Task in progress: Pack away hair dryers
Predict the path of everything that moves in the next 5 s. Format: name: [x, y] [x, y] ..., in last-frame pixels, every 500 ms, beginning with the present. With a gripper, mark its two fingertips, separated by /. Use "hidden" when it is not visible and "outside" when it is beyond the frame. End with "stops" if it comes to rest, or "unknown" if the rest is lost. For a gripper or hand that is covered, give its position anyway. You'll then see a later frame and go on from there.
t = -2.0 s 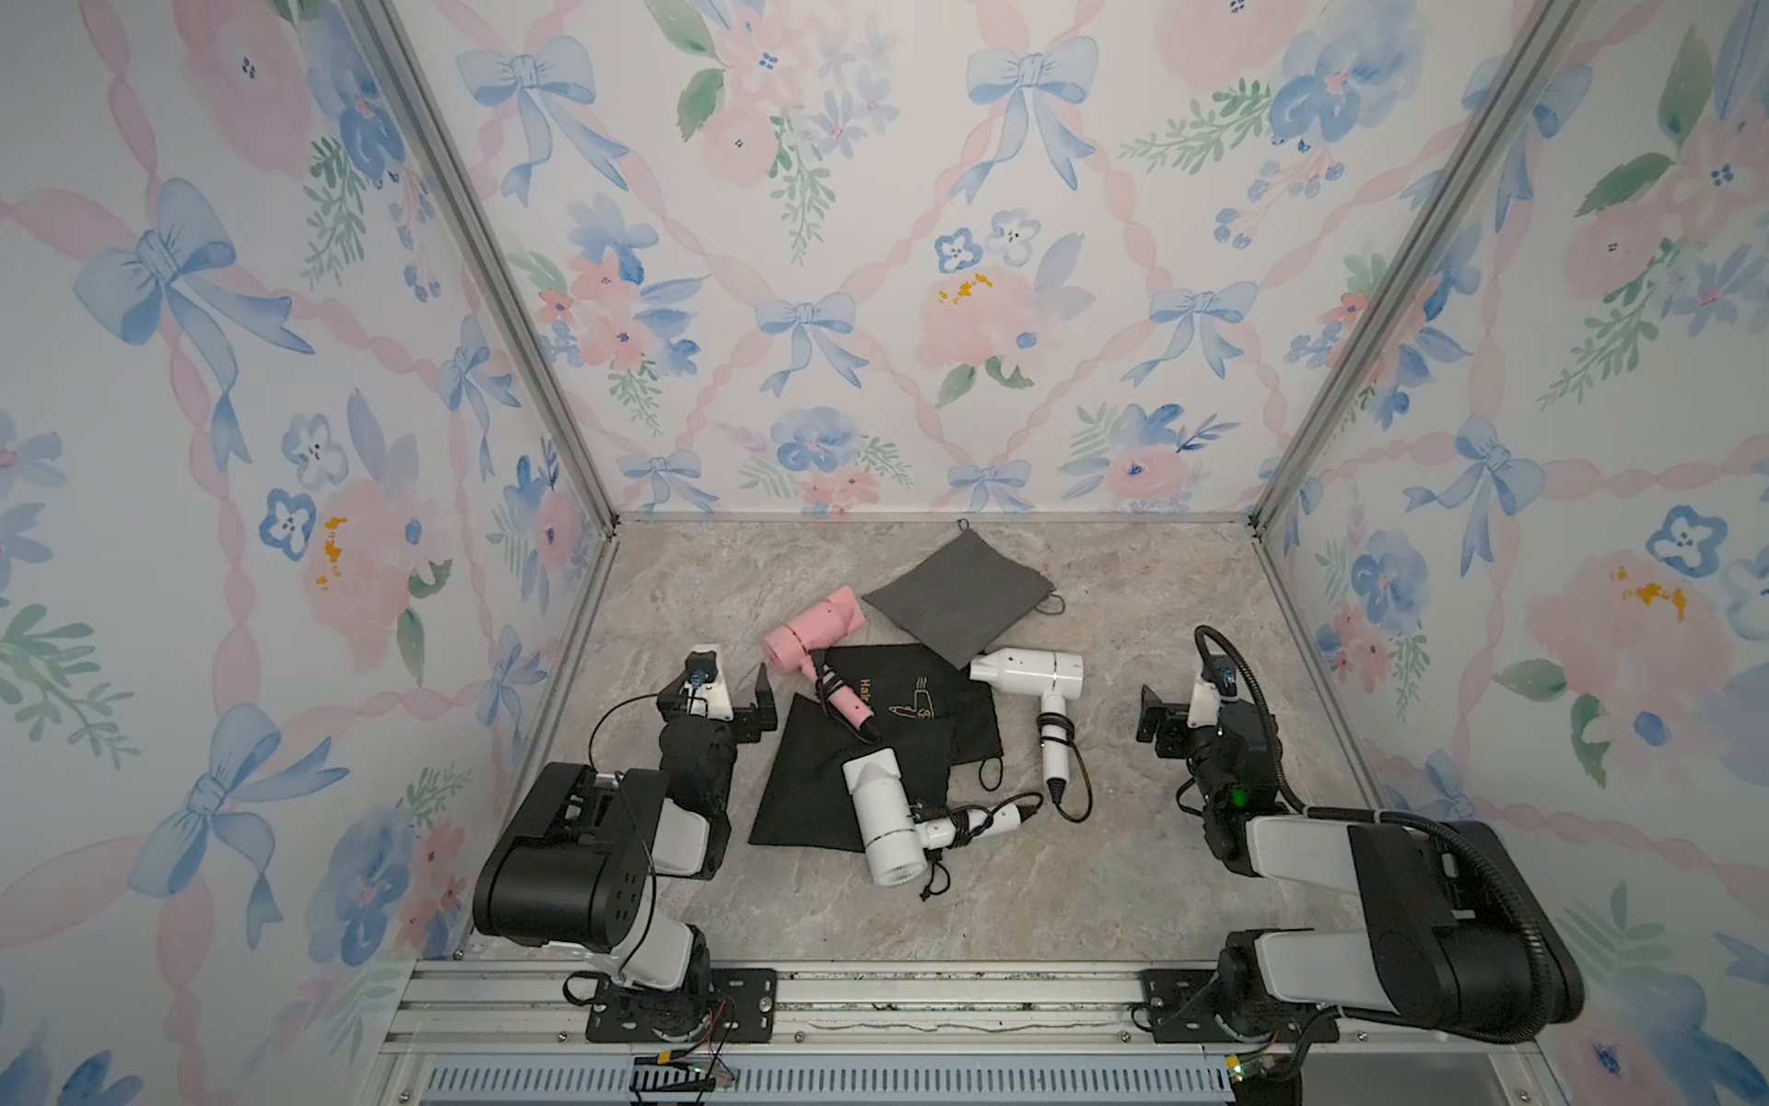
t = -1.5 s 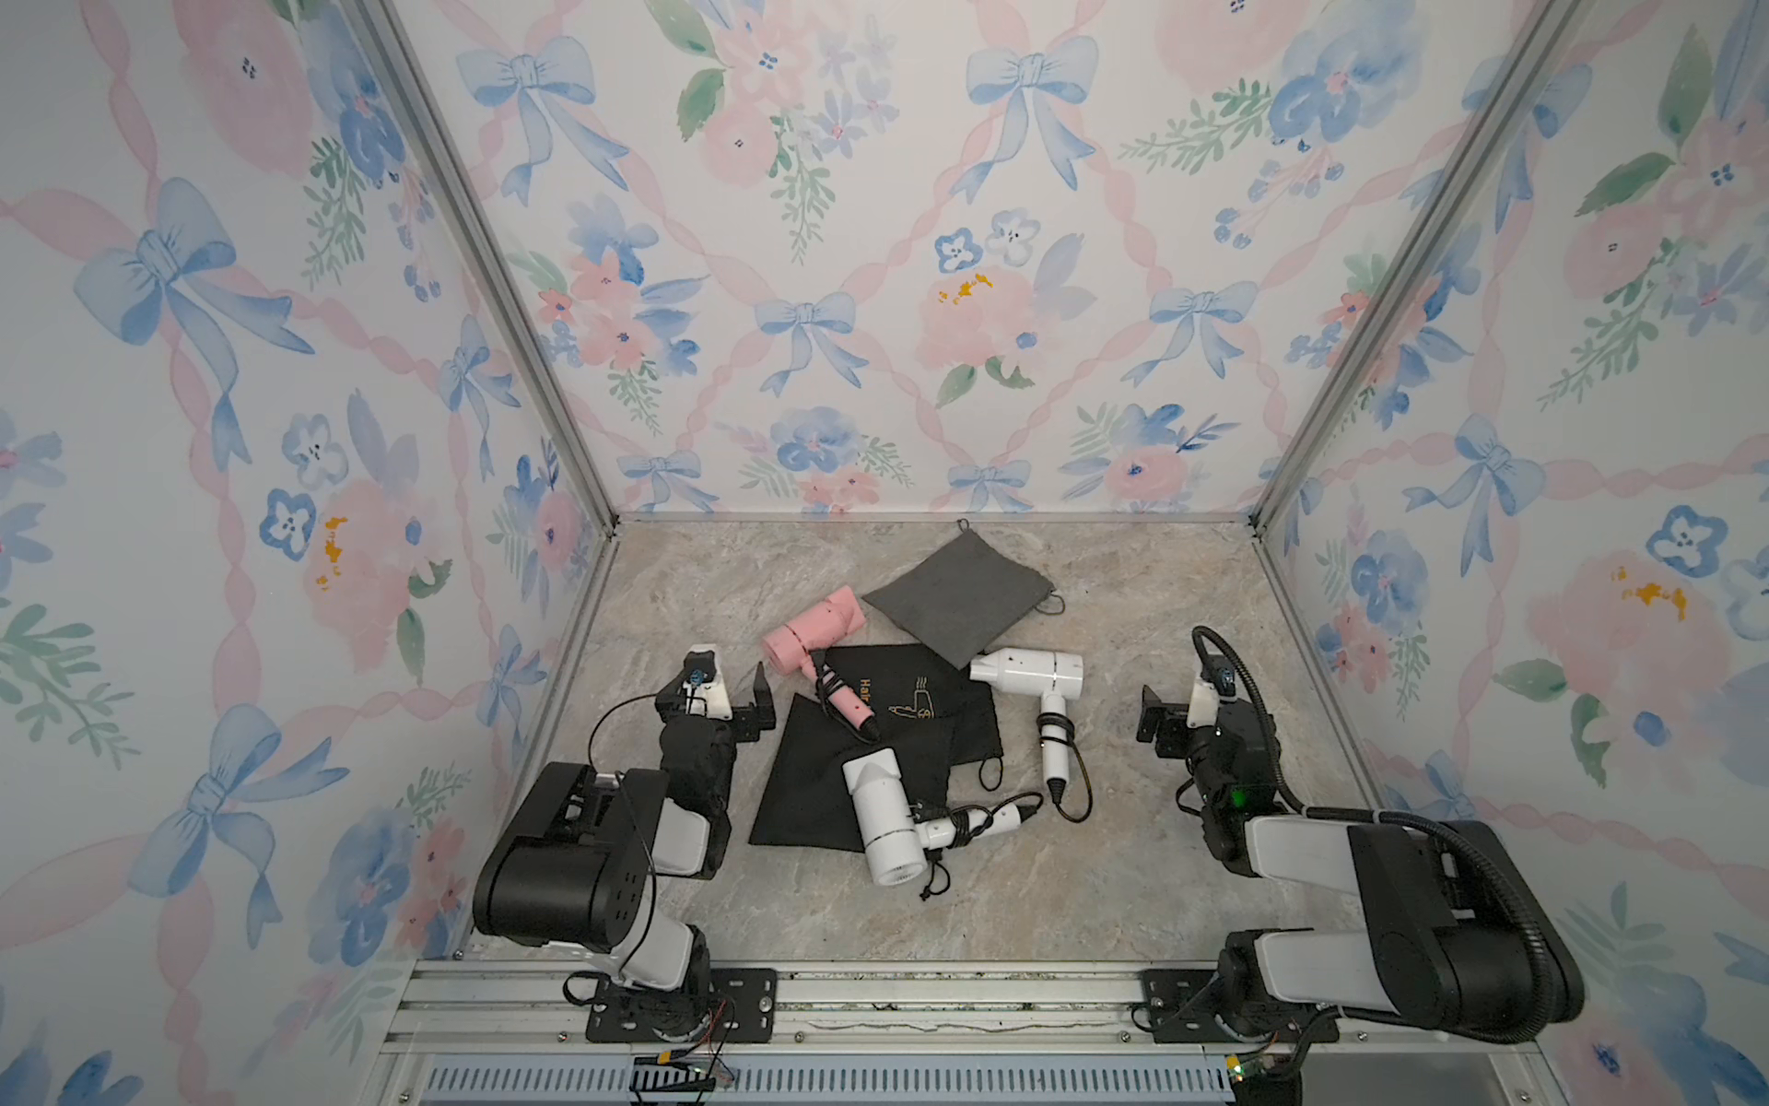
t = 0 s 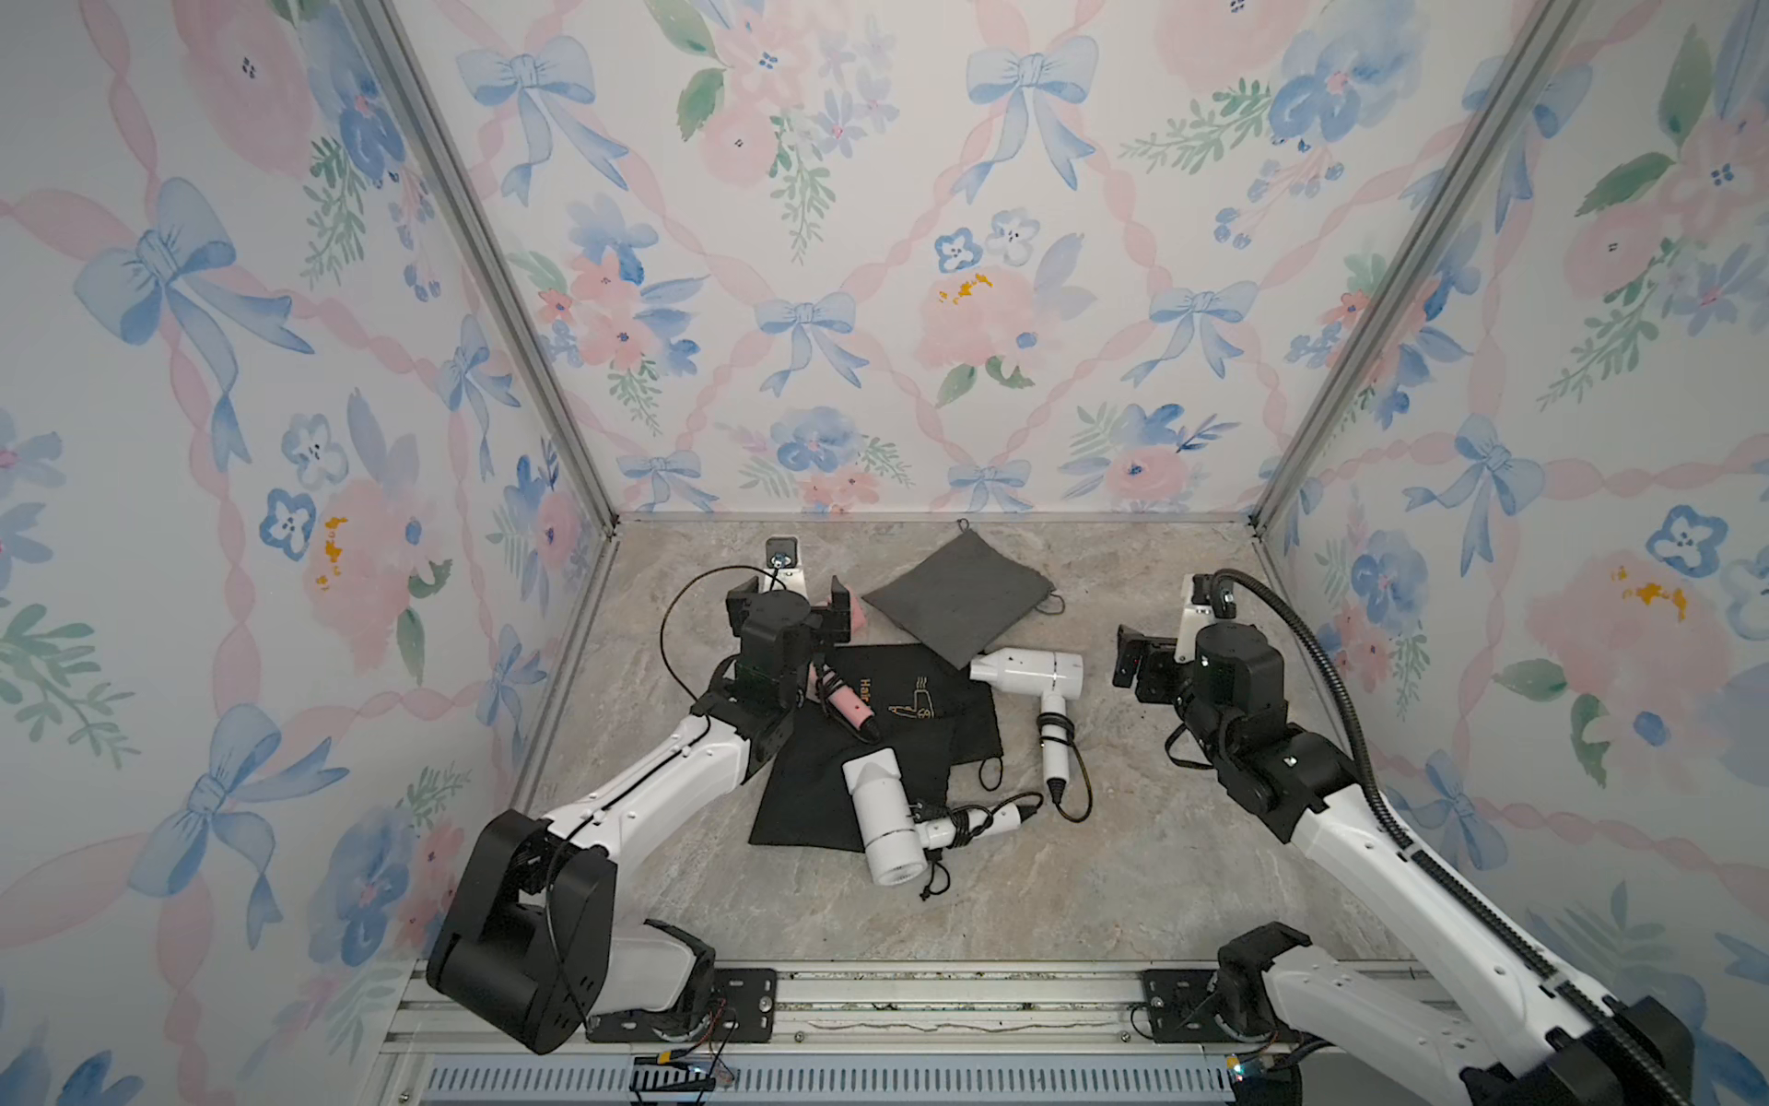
white folding hair dryer: [1042, 705] [1042, 705] [1042, 705] [1042, 705] [1042, 705] [1038, 696] [1032, 680] [1025, 664] [990, 651] [934, 638] [913, 630]
left gripper: [741, 583]/[837, 578] [762, 596]/[854, 593] [782, 609]/[870, 608] [800, 601]/[886, 604] [825, 588]/[909, 596] [852, 588]/[926, 596] [877, 591]/[935, 599] [902, 593]/[944, 602] [909, 590]/[946, 610] [905, 582]/[943, 622] [899, 577]/[935, 615]
right gripper: [1122, 628]/[1211, 633] [1084, 673]/[1163, 676] [1046, 718]/[1116, 718] [1029, 737]/[1091, 737] [1035, 738]/[1078, 738] [1042, 729]/[1074, 727] [1045, 713]/[1077, 707] [1049, 698]/[1080, 688] [1026, 683]/[1052, 670] [984, 669]/[1005, 653] [962, 657]/[983, 641]

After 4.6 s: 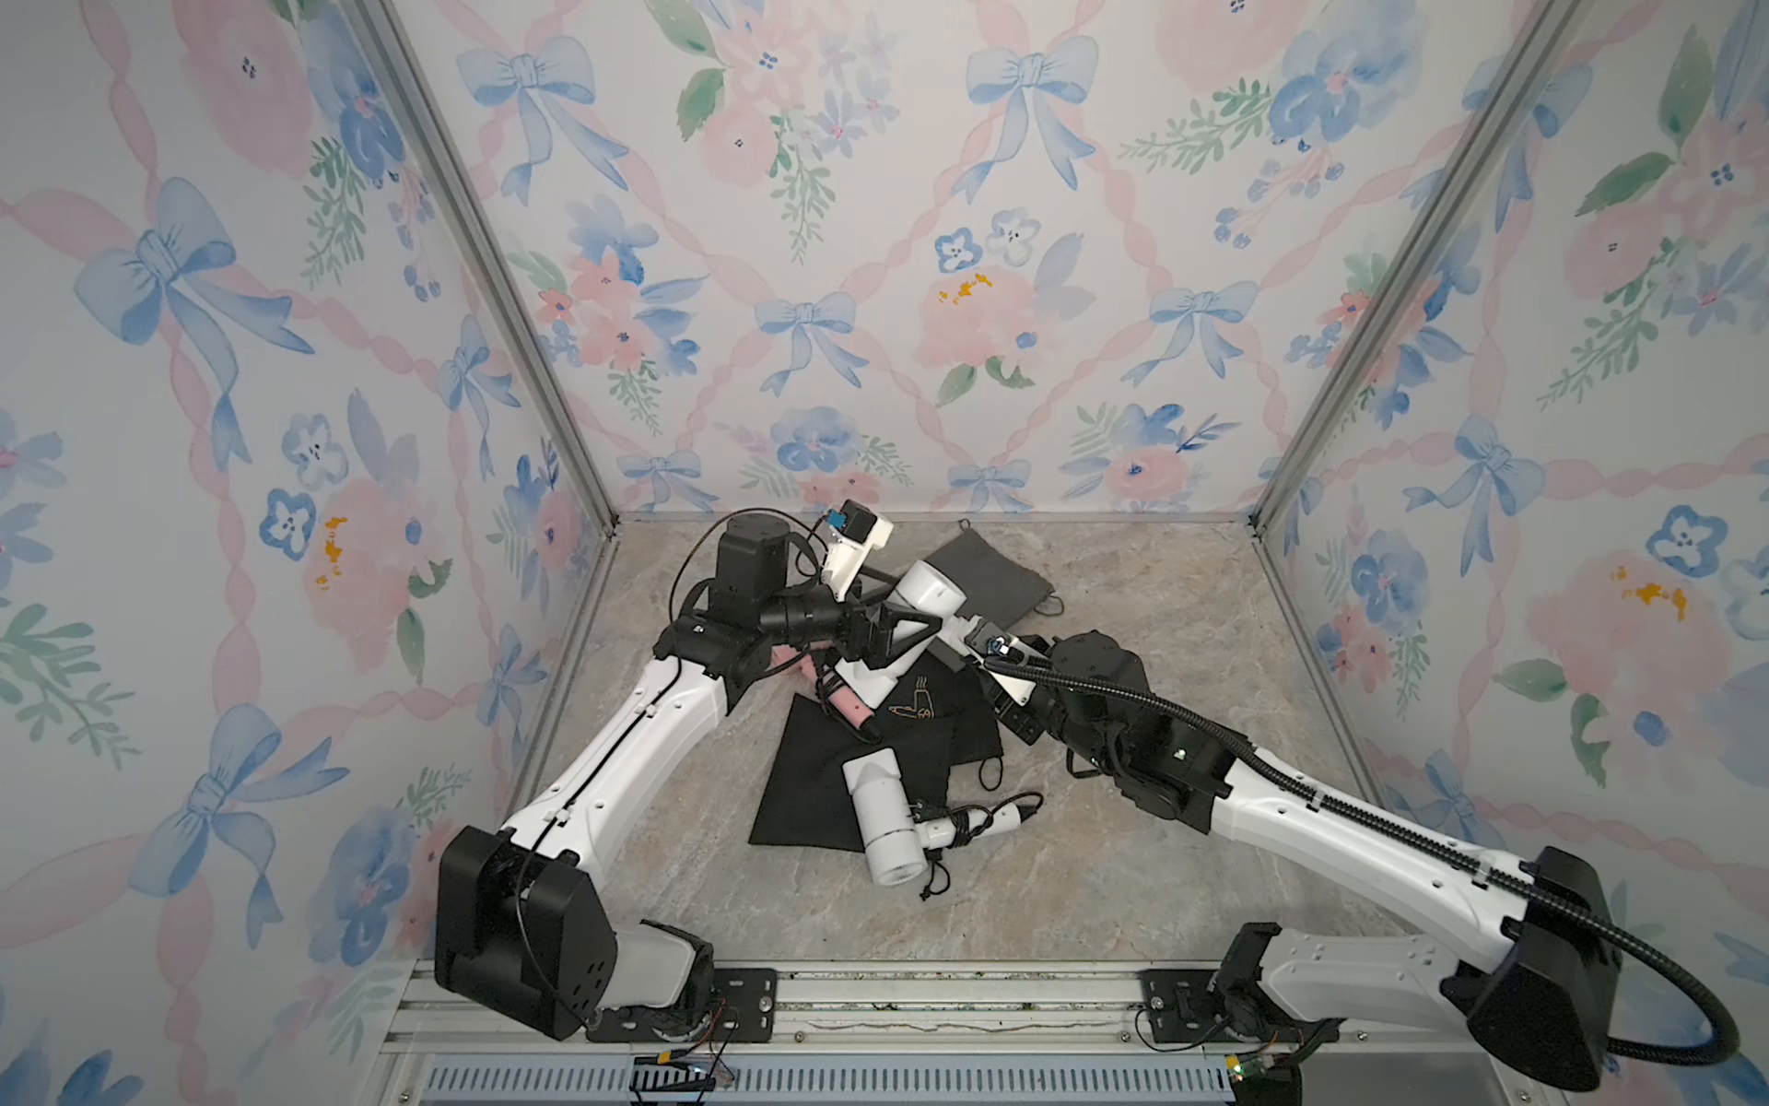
white folding hair dryer: [923, 636] [911, 629] [898, 622] [890, 614] [881, 603] [880, 601] [885, 606] [887, 614] stops
left gripper: [904, 581]/[943, 625] [898, 576]/[933, 612] [892, 571]/[924, 600] [883, 565]/[912, 583] [872, 553]/[900, 565] [871, 552]/[900, 563] [877, 559]/[907, 570] stops
right gripper: [976, 666]/[995, 650] [958, 655]/[980, 639] [941, 643]/[965, 629] [919, 629]/[946, 618] [898, 611]/[927, 604] [893, 609]/[923, 601] [899, 618]/[927, 608] [898, 642]/[934, 630] [910, 652]/[945, 662] [963, 640]/[982, 658] [933, 643]/[949, 658]

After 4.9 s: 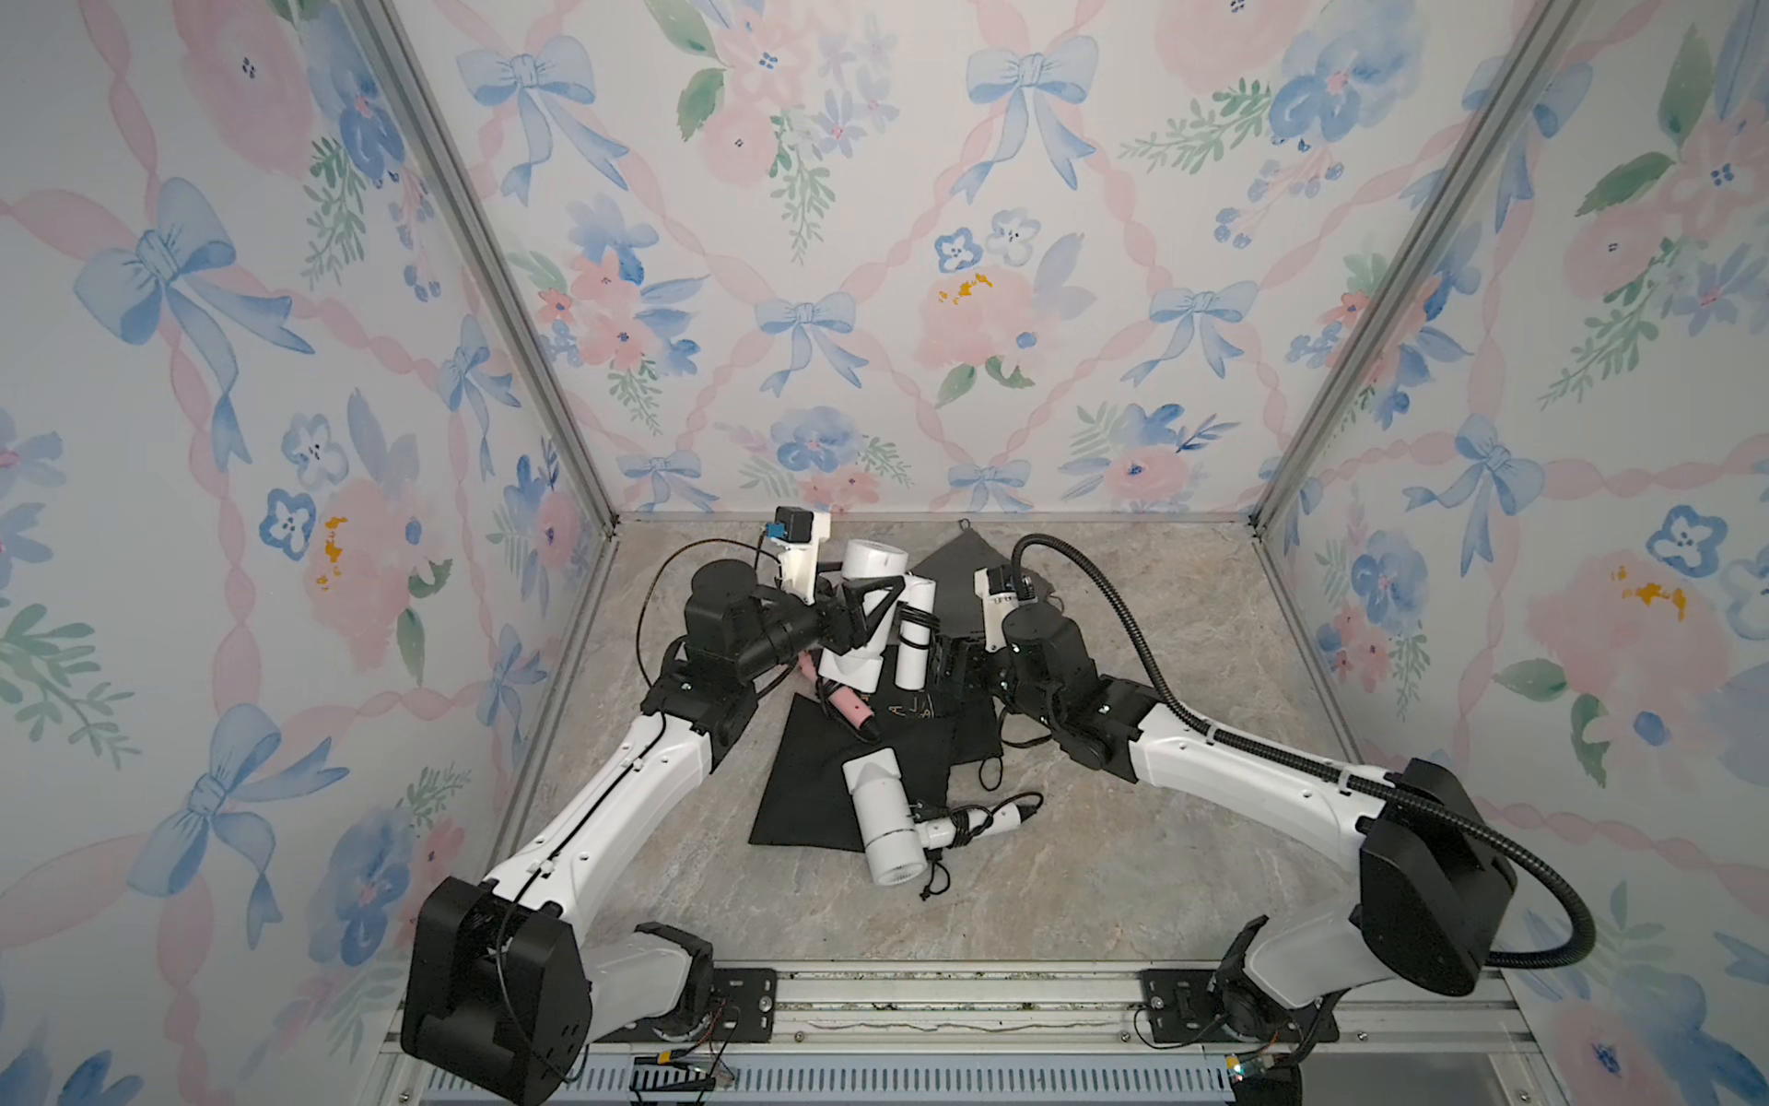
white folding hair dryer: [882, 622] [874, 619] [878, 622] [890, 615] [908, 607] [921, 594] [933, 581] [975, 584] [1038, 599] [1101, 614] [1108, 622]
left gripper: [879, 567]/[907, 581] [871, 564]/[898, 575] [878, 566]/[905, 577] [886, 558]/[913, 569] [903, 549]/[930, 560] [895, 536]/[928, 548] [880, 523]/[921, 536] [888, 543]/[927, 556] [911, 585]/[943, 597] [935, 627]/[959, 639] [943, 633]/[970, 644]
right gripper: [934, 644]/[951, 658] [926, 639]/[943, 655] [921, 653]/[938, 662] [938, 669]/[981, 650] [925, 639]/[946, 601] [931, 608]/[944, 575] [945, 581]/[957, 557] [987, 578]/[999, 560] [1047, 593]/[1060, 576] [1107, 608]/[1121, 591] [1111, 617]/[1125, 600]

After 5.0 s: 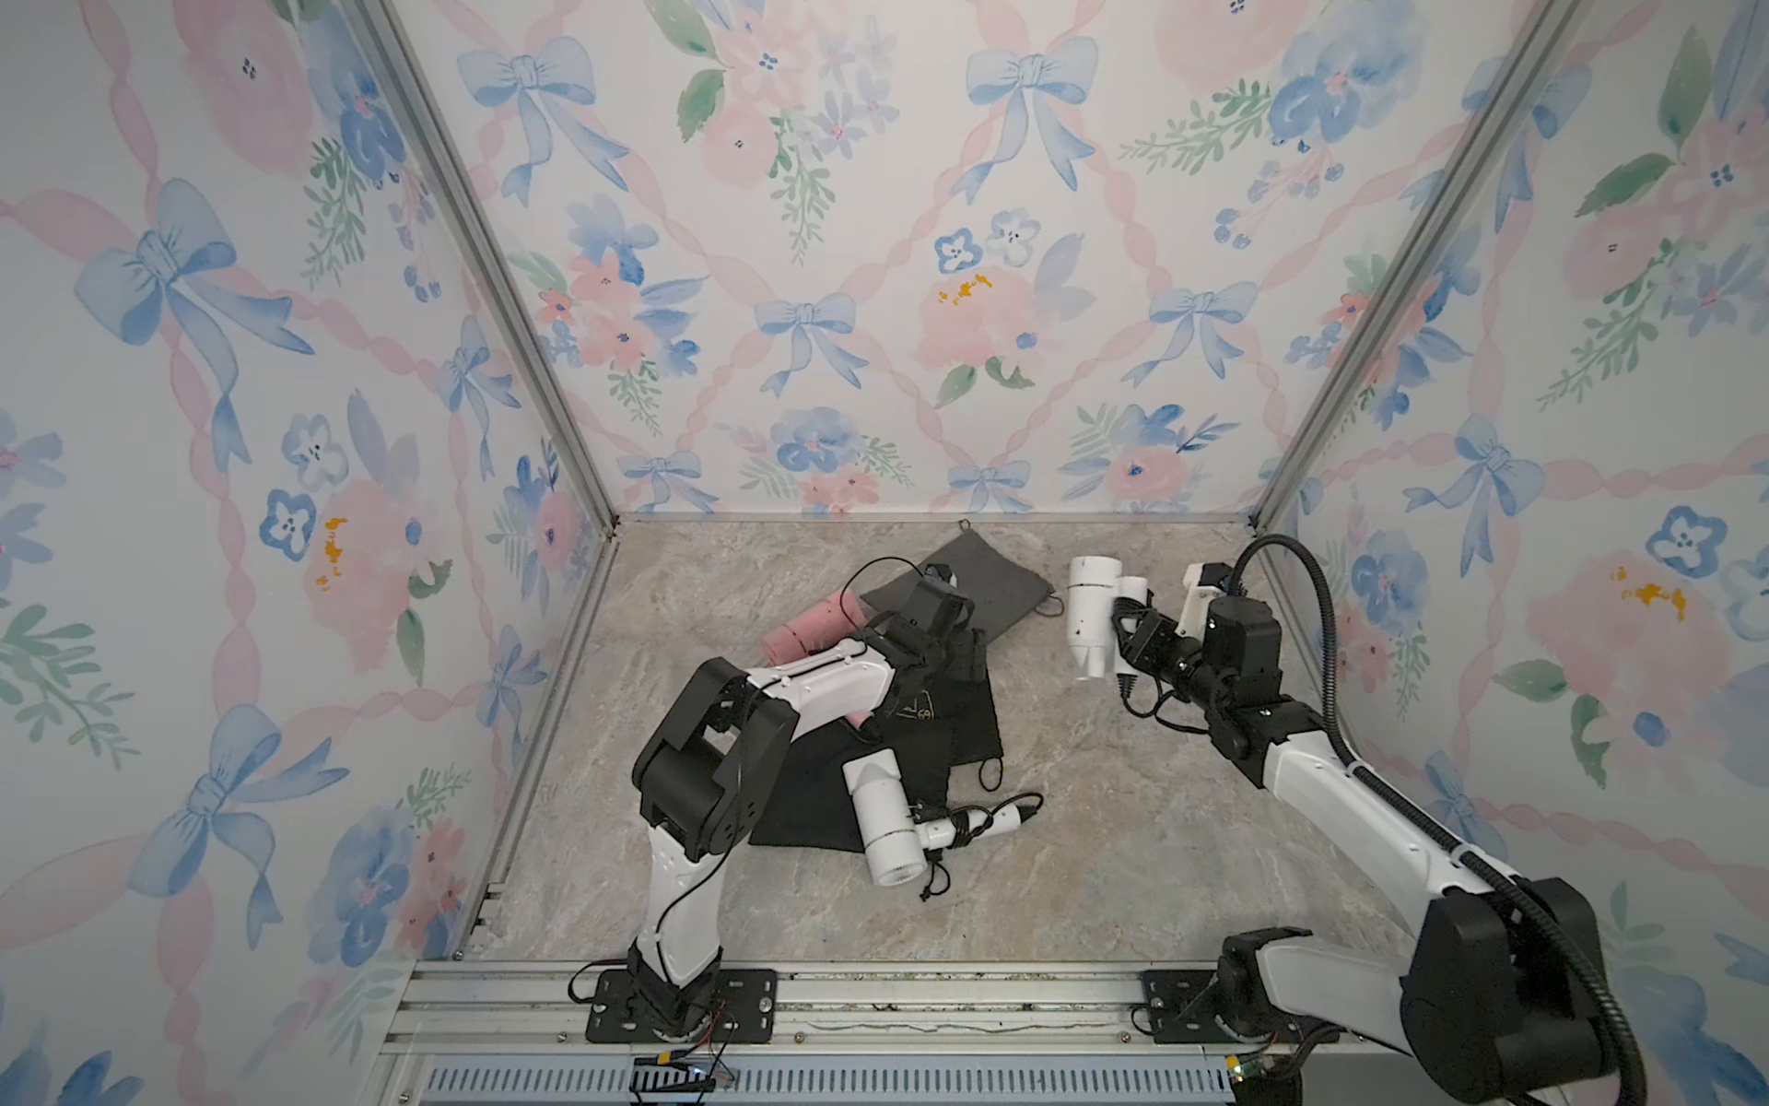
white folding hair dryer: [1108, 622] [1105, 615] [1109, 607] [1126, 601] [1141, 603] [1151, 601] [1154, 592] [1182, 587] [1190, 601] [1173, 616] [1158, 625]
grey drawstring pouch: [959, 594] [961, 593] [966, 591] [973, 589] [972, 589] [972, 590] [978, 595] [973, 640] [954, 648] [945, 633] [944, 632]
left gripper: [943, 633]/[970, 644] [936, 637]/[965, 649] [930, 639]/[961, 654] [941, 629]/[970, 644] [977, 614]/[1002, 634] [1010, 616]/[1031, 647] [1001, 626]/[1015, 645] [968, 670]/[981, 682] [918, 630]/[944, 638] [911, 606]/[942, 614] [931, 638]/[958, 652]
right gripper: [1111, 617]/[1125, 600] [1109, 610]/[1123, 593] [1116, 601]/[1130, 583] [1134, 597]/[1148, 577] [1148, 599]/[1162, 580] [1156, 596]/[1170, 576] [1162, 587]/[1175, 568] [1192, 585]/[1206, 566] [1199, 599]/[1215, 580] [1182, 612]/[1198, 593] [1166, 619]/[1181, 600]

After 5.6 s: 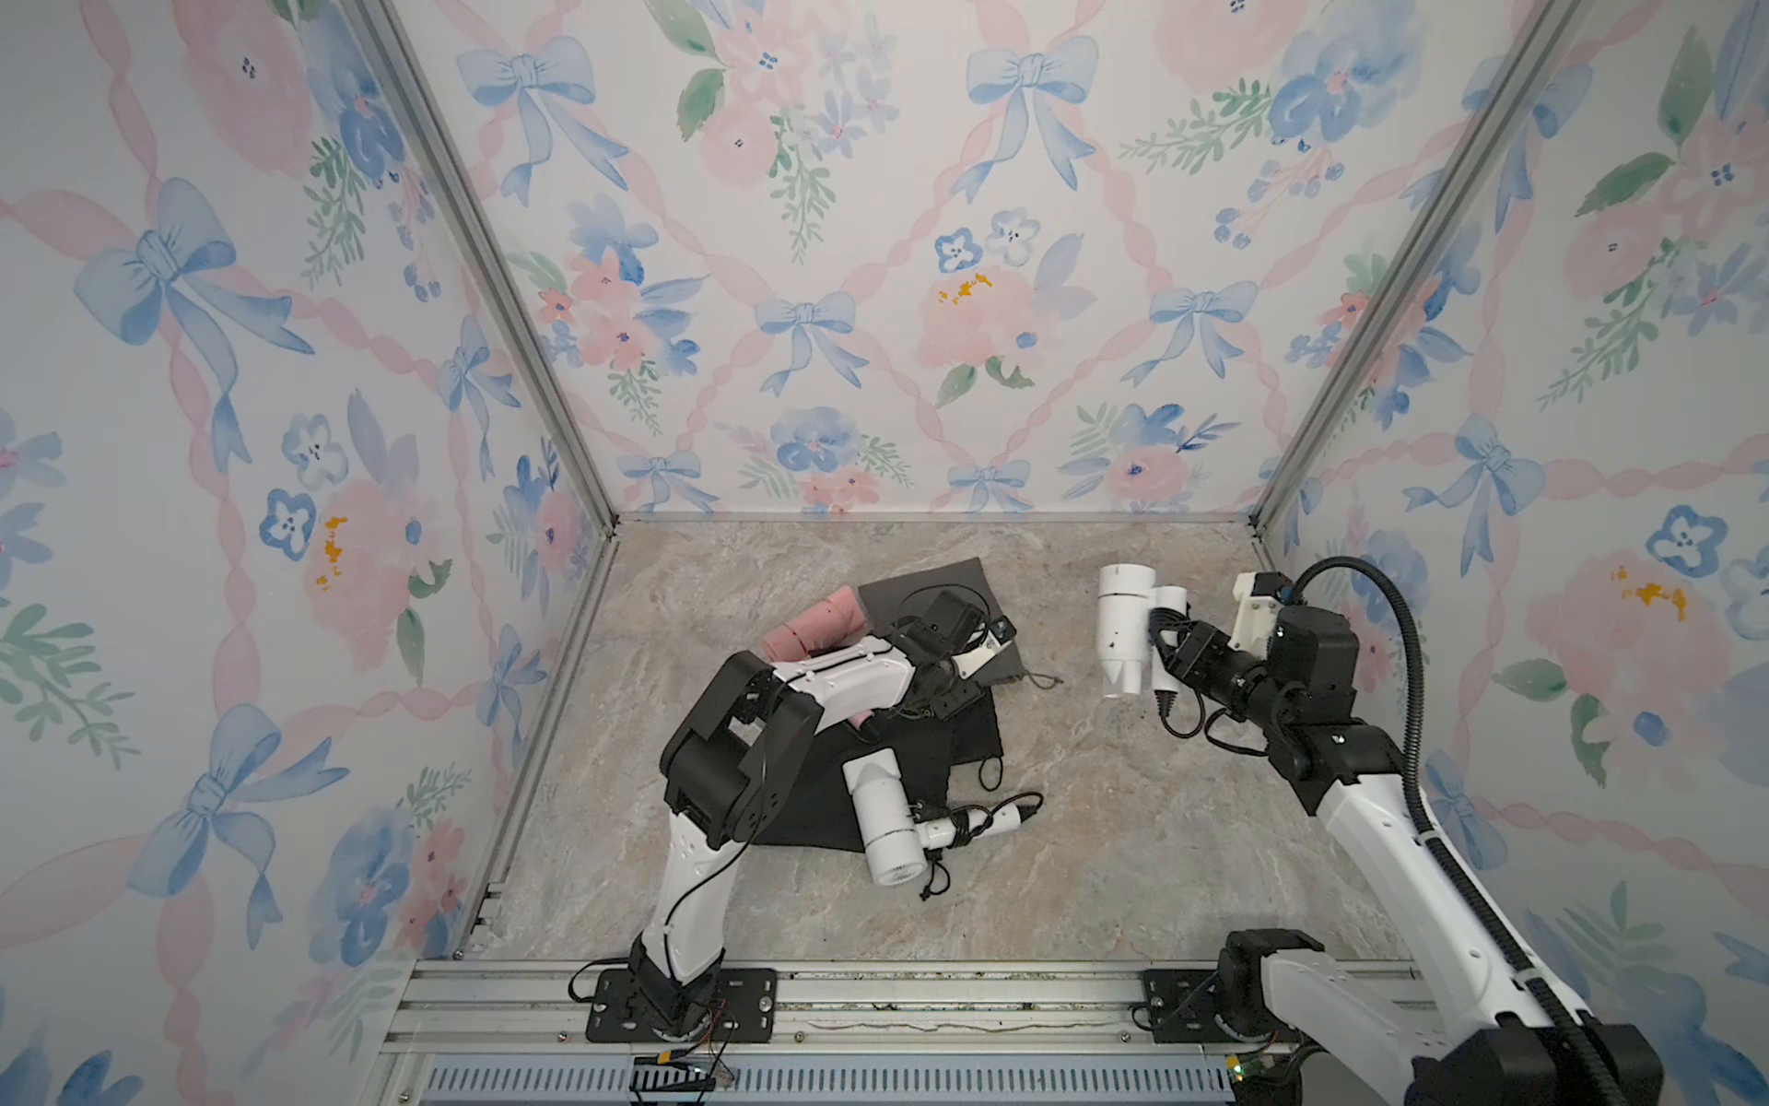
white folding hair dryer: [1139, 636] [1134, 638] [1129, 641] [1090, 688] [1039, 715] [1006, 695] [1005, 688] [1013, 688] [1014, 688] [1010, 684] [1015, 674]
grey drawstring pouch: [943, 630] [940, 626] [940, 623] [951, 624] [960, 625] [960, 616] [964, 618] [965, 619] [969, 622] [975, 617] [983, 614]
left gripper: [956, 677]/[978, 697] [952, 673]/[971, 690] [955, 665]/[966, 675] [963, 639]/[971, 645] [965, 622]/[973, 628] [965, 613]/[973, 618] [971, 618]/[980, 623] [973, 617]/[981, 623] [980, 614]/[988, 620] stops
right gripper: [1147, 628]/[1161, 608] [1142, 630]/[1156, 611] [1137, 633]/[1151, 613] [1101, 677]/[1112, 660] [1048, 706]/[1059, 687] [1012, 686]/[1023, 667] [1008, 680]/[1019, 661] [1013, 680]/[1024, 661] [1012, 680]/[1025, 661] [1007, 674]/[1022, 656] [1010, 660]/[1027, 645]

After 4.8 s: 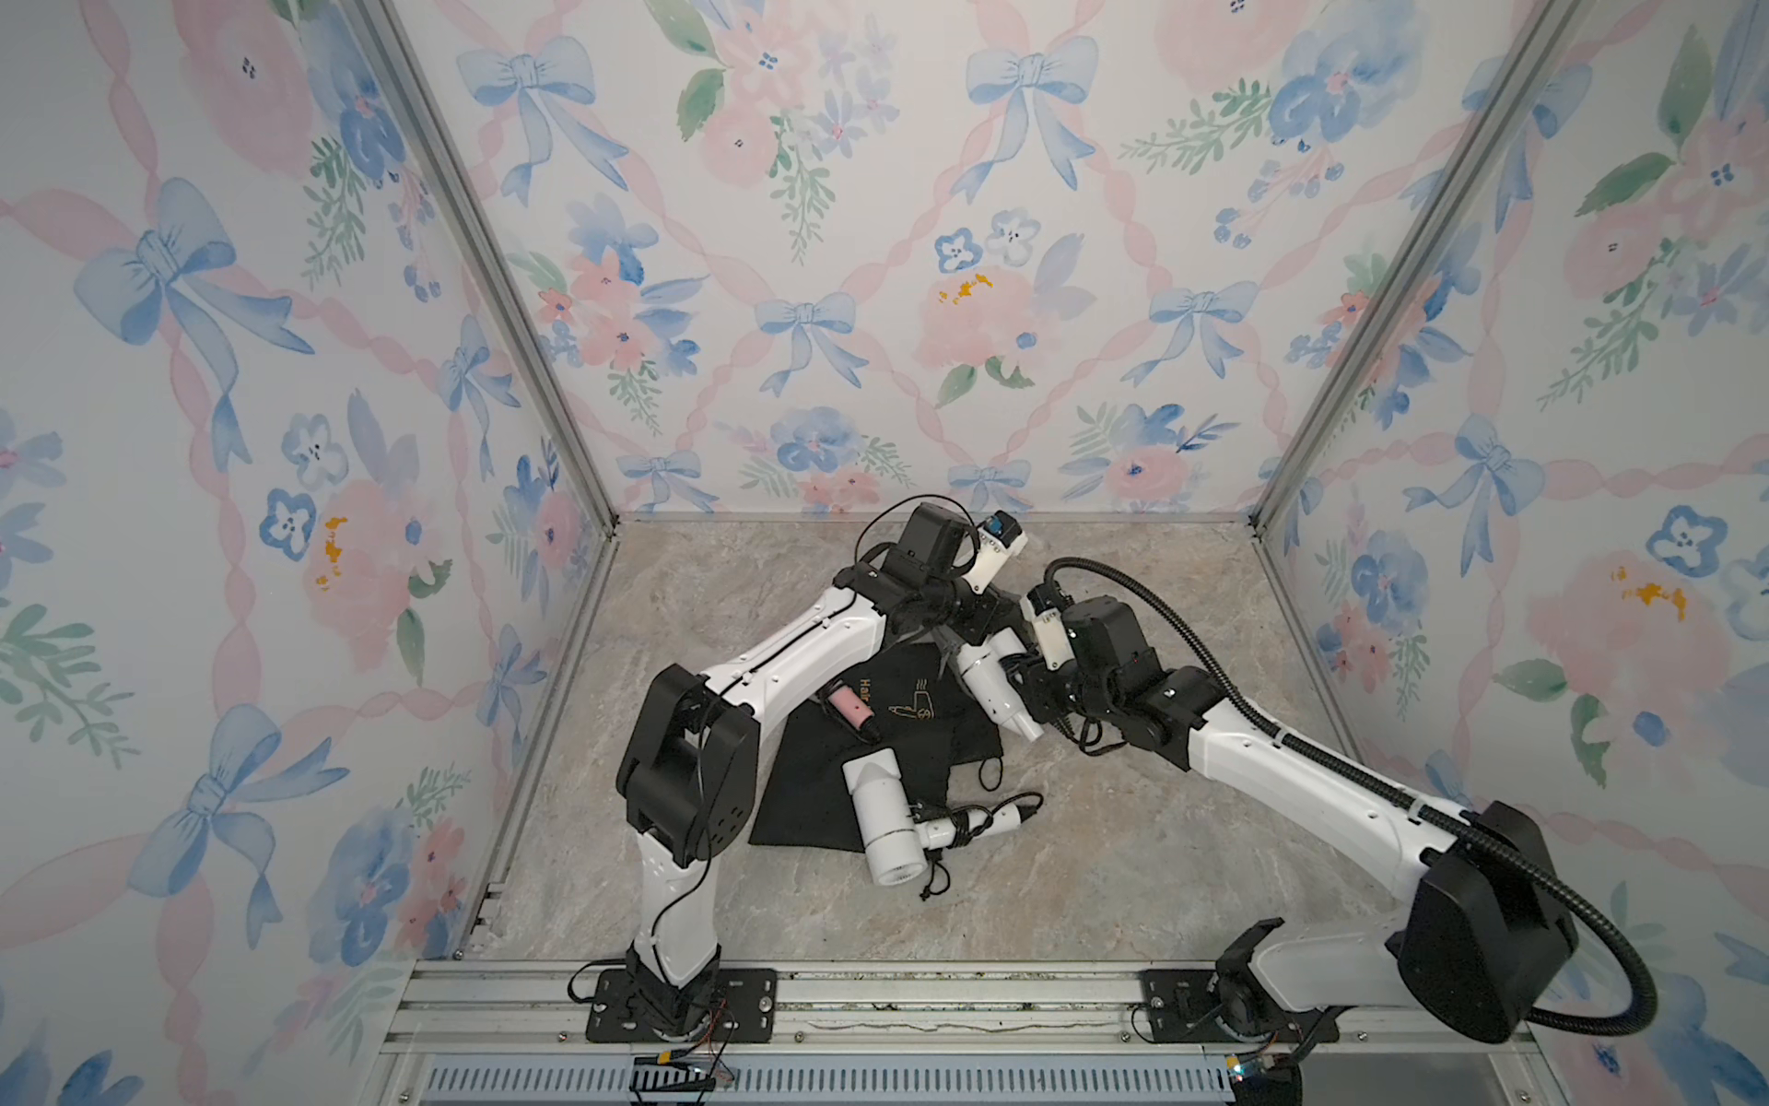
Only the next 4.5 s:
white folding hair dryer: [1006, 680] [1028, 664] [1034, 661] [1033, 658] [1030, 656] [1026, 650] [1016, 648] [998, 650] [991, 657] [977, 662]
grey drawstring pouch: [978, 614] [990, 614] [998, 608] [1002, 604] [1001, 602] [998, 600] [994, 610] [984, 636] [975, 643] [969, 650]
left gripper: [992, 611]/[1001, 617] [990, 622]/[998, 628] [995, 625]/[1003, 630] [995, 638]/[1003, 644] [998, 639]/[1007, 644] [996, 644]/[1004, 649] [983, 658]/[991, 664] [981, 644]/[990, 650] [979, 635]/[987, 641] [973, 622]/[981, 628]
right gripper: [1003, 669]/[1020, 653] [1020, 647]/[1036, 633] [1028, 636]/[1045, 619] [1038, 633]/[1052, 617] [1037, 635]/[1051, 618] [1037, 632]/[1051, 614] [1033, 633]/[1048, 613] [1009, 639]/[1028, 619] [1004, 646]/[1026, 629] [1009, 665]/[1029, 658]

